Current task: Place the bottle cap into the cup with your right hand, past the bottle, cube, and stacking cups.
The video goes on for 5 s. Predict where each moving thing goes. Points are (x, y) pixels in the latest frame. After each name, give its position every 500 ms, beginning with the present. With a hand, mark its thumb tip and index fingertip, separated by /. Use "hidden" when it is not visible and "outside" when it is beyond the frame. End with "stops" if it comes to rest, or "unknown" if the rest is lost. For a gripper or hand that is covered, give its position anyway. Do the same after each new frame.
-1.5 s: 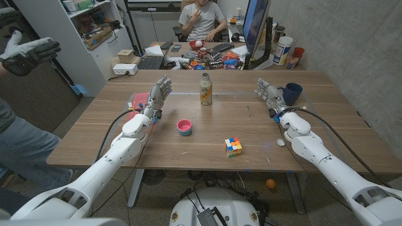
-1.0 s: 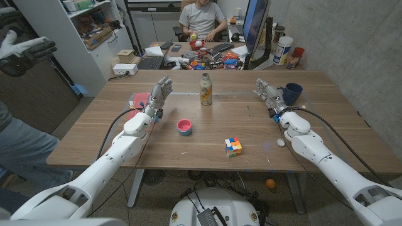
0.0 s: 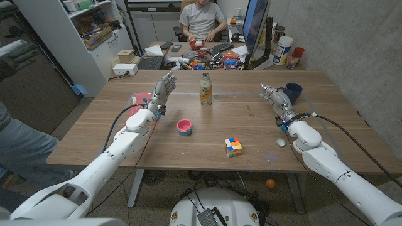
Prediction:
yellow tennis ball: (192, 40) (192, 34) (192, 28) (192, 23) (192, 36) (191, 40) (191, 40) (191, 40) (194, 42) (197, 43) (197, 43)
white ball: (199, 43) (199, 43) (199, 43) (199, 43) (199, 43) hidden hidden hidden hidden (199, 32) (200, 36)
left robot hand: (171, 72)/(172, 74) (173, 70)/(174, 72) (174, 68)/(175, 70) (175, 67)/(176, 69) (176, 66)/(176, 68) (177, 65)/(178, 67) stops
right robot hand: (260, 94)/(261, 85) (267, 97)/(269, 88) (274, 100)/(277, 90) (277, 105)/(281, 95) (277, 112)/(281, 101) (277, 118)/(280, 105) (277, 124)/(279, 110) (276, 130)/(279, 114) (277, 136)/(280, 119) (278, 142)/(281, 123) (278, 143)/(280, 126)
gloved human hand: (8, 46)/(24, 41) (4, 47)/(17, 45) (1, 48)/(10, 49) outside outside outside outside (6, 10)/(24, 3) stops

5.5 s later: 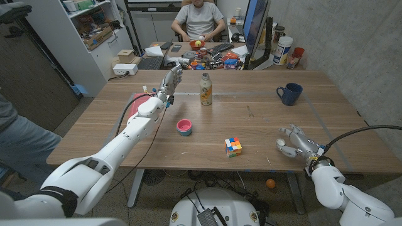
silver bottle cap: (281, 143) (281, 143) (281, 143) (280, 143) (280, 143) (280, 140) (281, 136) (280, 130) (277, 119) (277, 107) (278, 96)
right robot hand: (278, 147)/(280, 129) (278, 149)/(279, 133) (278, 148)/(279, 134) (279, 148)/(281, 138) (278, 148)/(280, 138) (279, 145)/(280, 136) (281, 141)/(281, 132) (280, 134)/(279, 126) (277, 122)/(278, 114) (277, 111)/(278, 103) (278, 100)/(279, 91)
gloved human hand: (8, 10)/(24, 3) (8, 11)/(24, 5) (8, 11)/(23, 6) (8, 12)/(24, 6) (8, 13)/(25, 7) (6, 11)/(23, 4) (5, 9)/(21, 3) (4, 9)/(19, 2) (3, 9)/(18, 2) (4, 28)/(16, 16) (11, 53)/(16, 34)

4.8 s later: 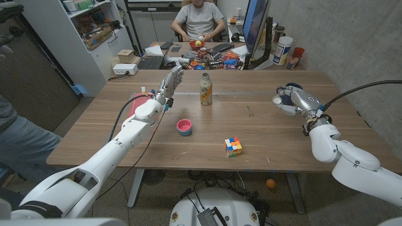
silver bottle cap: (277, 100) (279, 90) (279, 85) (278, 81) (278, 78) (282, 77) (288, 78) (290, 80) (292, 83) (293, 85) hidden
right robot hand: (277, 104)/(278, 95) (279, 95)/(281, 85) (278, 89)/(280, 80) (278, 85)/(279, 76) (278, 82)/(280, 74) (282, 81)/(284, 73) (288, 82)/(290, 73) (290, 84)/(293, 76) (291, 86)/(295, 79) (292, 89)/(297, 81) (293, 89)/(297, 81)
gloved human hand: (5, 56)/(13, 36) (19, 47)/(21, 31) (26, 45)/(28, 30) (31, 46)/(39, 29) (41, 50)/(52, 33) (48, 53)/(60, 38) (50, 55)/(63, 41) (52, 55)/(67, 46) (54, 54)/(70, 50) (56, 53)/(73, 54) (60, 51)/(73, 52)

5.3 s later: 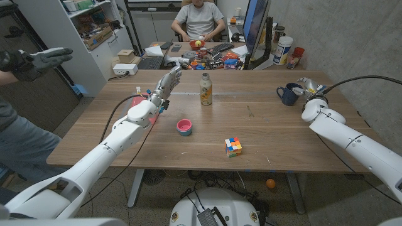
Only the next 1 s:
right robot hand: (293, 90)/(298, 80) (293, 80)/(296, 74) (293, 71)/(295, 68)
gloved human hand: (62, 49)/(72, 51) (48, 34)/(58, 37) (34, 19)/(44, 24)

